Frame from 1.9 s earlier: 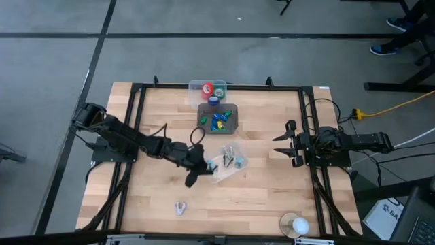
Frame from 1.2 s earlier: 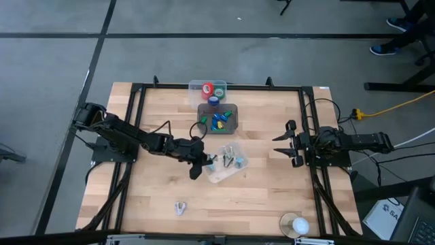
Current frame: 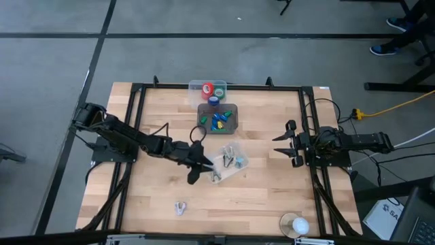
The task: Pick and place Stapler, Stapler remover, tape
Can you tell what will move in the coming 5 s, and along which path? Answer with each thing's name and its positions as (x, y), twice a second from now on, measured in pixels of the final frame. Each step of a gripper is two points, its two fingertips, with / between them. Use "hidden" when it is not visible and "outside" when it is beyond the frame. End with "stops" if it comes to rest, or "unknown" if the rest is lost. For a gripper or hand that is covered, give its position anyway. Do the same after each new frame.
lavender staple remover: (180, 208) (180, 208) (180, 208) (180, 208) (180, 208) (180, 208) (184, 204) (190, 199) (196, 193) stops
robot's left gripper: (214, 165)/(214, 170) (203, 191)/(202, 195) (184, 206)/(185, 209) (176, 205)/(179, 207) (174, 204)/(178, 206) (174, 209)/(177, 211) (179, 205)/(181, 206) (187, 197)/(187, 198) (192, 192)/(192, 192) stops

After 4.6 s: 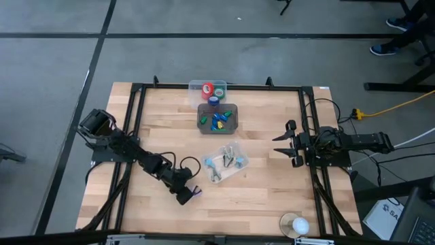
lavender staple remover: (196, 193) (196, 192) (197, 191) (197, 191) (197, 191) (199, 191) (211, 184) (222, 172) (226, 157) (223, 160) (222, 164)
robot's left gripper: (187, 197)/(189, 199) (192, 191)/(194, 193) (195, 186)/(196, 189) (196, 184)/(198, 186) (197, 185)/(197, 185) (199, 186)/(199, 186) (213, 186)/(213, 186) (223, 165)/(223, 165) (224, 154)/(224, 154) (225, 150)/(225, 152) (226, 147)/(226, 151)

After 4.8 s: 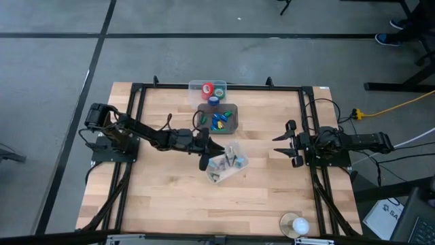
robot's left gripper: (225, 149)/(225, 152) (223, 147)/(222, 151) (207, 139)/(205, 143) (202, 130)/(201, 134) (186, 124)/(186, 128) (177, 120)/(178, 123) (172, 117)/(173, 121) (169, 119)/(169, 123) stops

